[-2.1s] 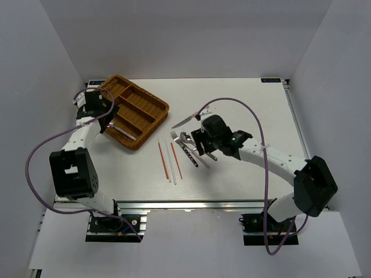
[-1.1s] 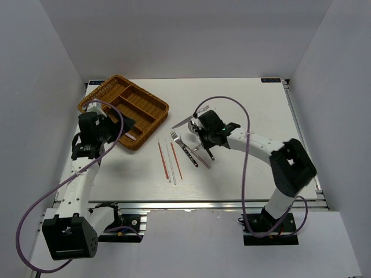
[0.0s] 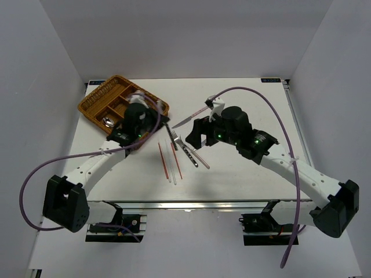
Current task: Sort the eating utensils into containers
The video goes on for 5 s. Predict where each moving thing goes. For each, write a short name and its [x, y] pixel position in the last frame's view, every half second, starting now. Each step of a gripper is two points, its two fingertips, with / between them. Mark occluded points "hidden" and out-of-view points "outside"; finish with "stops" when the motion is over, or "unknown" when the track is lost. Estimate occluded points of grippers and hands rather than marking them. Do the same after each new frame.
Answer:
black-handled spoon: [167, 126] [121, 129] [125, 126] stops
pink-handled fork: [194, 153] [194, 153] [194, 153] [191, 149] [188, 143] [179, 132] [166, 126] [144, 106] [136, 108] [136, 117] [136, 117]
robot's left gripper: [167, 118]/[167, 118] [109, 118]/[109, 118] [106, 124]/[114, 109] [94, 124]/[109, 112] [112, 137]/[125, 127] [167, 130]/[176, 126] [182, 126]/[182, 126] [143, 99]/[143, 99] [130, 108]/[131, 107] [124, 113]/[135, 100] [114, 107]/[129, 96]
robot's right gripper: [186, 138]/[201, 131] [191, 143]/[207, 136] [192, 148]/[207, 142] [198, 156]/[203, 153] [198, 156]/[199, 156] [181, 140]/[182, 140] [177, 143]/[178, 142] [189, 136]/[204, 132] [196, 145]/[211, 139] [191, 157]/[201, 152] [181, 148]/[187, 145]

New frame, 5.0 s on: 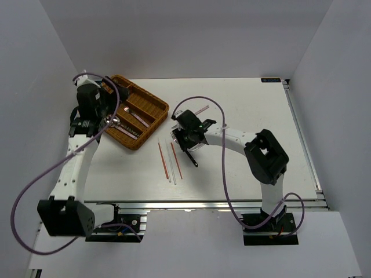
black-handled fork: [184, 149] [182, 146] [175, 133] [173, 133] [173, 136] [167, 134] [155, 121] [133, 115] stops
robot's left gripper: [113, 102]/[127, 90] [121, 121]/[136, 114] [161, 134]/[173, 130] [159, 134]/[170, 128] [158, 125]/[169, 119] [165, 123]/[170, 120] [146, 106]/[146, 106] [120, 102]/[120, 102] [117, 108]/[125, 94] [107, 114]/[120, 102] [114, 140]/[129, 130]
robot's right gripper: [182, 148]/[189, 144] [183, 149]/[183, 149] [172, 133]/[173, 132] [171, 135]/[172, 135] [172, 139]/[173, 138] [167, 138]/[168, 138] [171, 139]/[187, 132] [184, 143]/[200, 136] [193, 138]/[209, 133] [212, 123]/[226, 126] [219, 128]/[221, 129]

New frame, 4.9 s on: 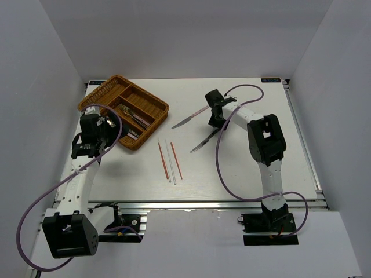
black-handled knife: [208, 138] [213, 142] [202, 143] [196, 146] [192, 142] [154, 103] [143, 102] [144, 106] stops
robot's left gripper: [113, 138]/[127, 128] [136, 138]/[150, 132] [183, 140]/[194, 141] [198, 135]/[203, 136] [196, 130]/[196, 130] [139, 85]/[139, 85] [138, 100]/[140, 97] [135, 94]/[145, 81] [202, 90]/[215, 98] [195, 101]/[205, 109] [204, 113]/[209, 117]
robot's right gripper: [216, 127]/[223, 129] [218, 130]/[218, 130] [202, 123]/[202, 124] [196, 125]/[197, 126] [196, 119]/[213, 122] [218, 123]/[235, 128] [223, 125]/[240, 129] [220, 126]/[237, 131] [227, 134]/[244, 137] [228, 144]/[245, 145] [228, 146]/[244, 146]

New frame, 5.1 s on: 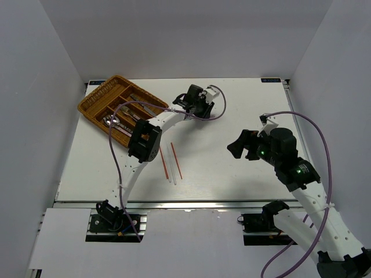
pink-handled knife: [191, 117] [196, 123] [184, 117] [141, 94] [137, 97] [143, 103] stops
orange chopstick: [177, 160] [177, 160] [177, 160] [177, 160] [177, 160] [177, 160] [177, 160] [178, 161] [181, 161] [179, 153] [173, 158]
robot's left gripper: [205, 114]/[209, 117] [209, 116]/[209, 116] [205, 105]/[205, 105] [118, 74]/[118, 74] [130, 89]/[131, 87] [126, 92]/[134, 78] [103, 118]/[119, 108] [106, 141]/[123, 133] [130, 141]/[144, 135] [163, 143]/[170, 141] [168, 142]/[170, 141]
robot's right gripper: [228, 146]/[244, 145] [229, 146]/[245, 145] [230, 147]/[246, 146] [230, 147]/[246, 146] [229, 147]/[245, 147] [210, 149]/[225, 148] [169, 151]/[178, 148] [173, 156]/[176, 154] [182, 157]/[182, 157] [176, 147]/[176, 147] [169, 151]/[169, 151]

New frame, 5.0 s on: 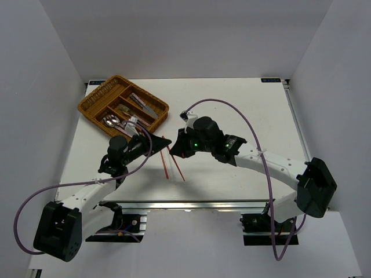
orange chopstick: [174, 159] [154, 134] [123, 105] [108, 93] [106, 99] stops
white chopstick: [171, 162] [171, 162] [171, 162] [171, 162] [171, 162] [171, 162] [171, 162] [171, 162] [179, 158] [176, 141] [168, 139]
robot's left gripper: [167, 143]/[171, 141] [161, 123]/[161, 123] [104, 97]/[104, 97] [92, 95]/[92, 95] [94, 105]/[84, 93] [103, 87]/[96, 72] [92, 87]/[103, 71] [100, 133]/[116, 122] [127, 136]/[140, 128] [167, 142]/[175, 141] [174, 137]/[174, 137]
robot's right gripper: [170, 151]/[170, 151] [169, 147]/[181, 143] [198, 145]/[212, 144] [199, 157]/[213, 154] [199, 160]/[213, 157] [181, 150]/[192, 147] [167, 168]/[172, 165] [171, 169]/[175, 167] [183, 167]/[183, 167] [176, 150]/[176, 150] [172, 154]/[172, 154]

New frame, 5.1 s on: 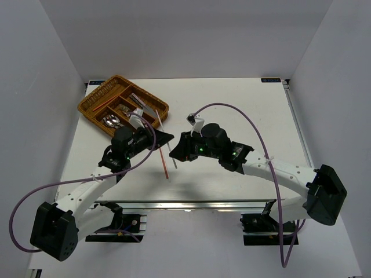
white chopstick: [166, 139] [120, 93] [109, 96] [102, 97] [97, 100] stops
robot's left gripper: [173, 136]/[173, 136] [115, 87]/[115, 87] [105, 93]/[105, 93] [101, 95]/[96, 89] [104, 89]/[95, 79] [98, 71]/[89, 56] [86, 91]/[97, 74] [88, 130]/[104, 117] [90, 132]/[105, 121] stops
robot's right gripper: [169, 154]/[174, 152] [193, 148]/[208, 147] [194, 159]/[207, 156] [191, 165]/[204, 161] [189, 164]/[202, 161] [166, 159]/[179, 155] [167, 163]/[173, 160] [164, 164]/[168, 163] [163, 164]/[167, 163] [165, 164]/[168, 163] [166, 162]/[170, 161]

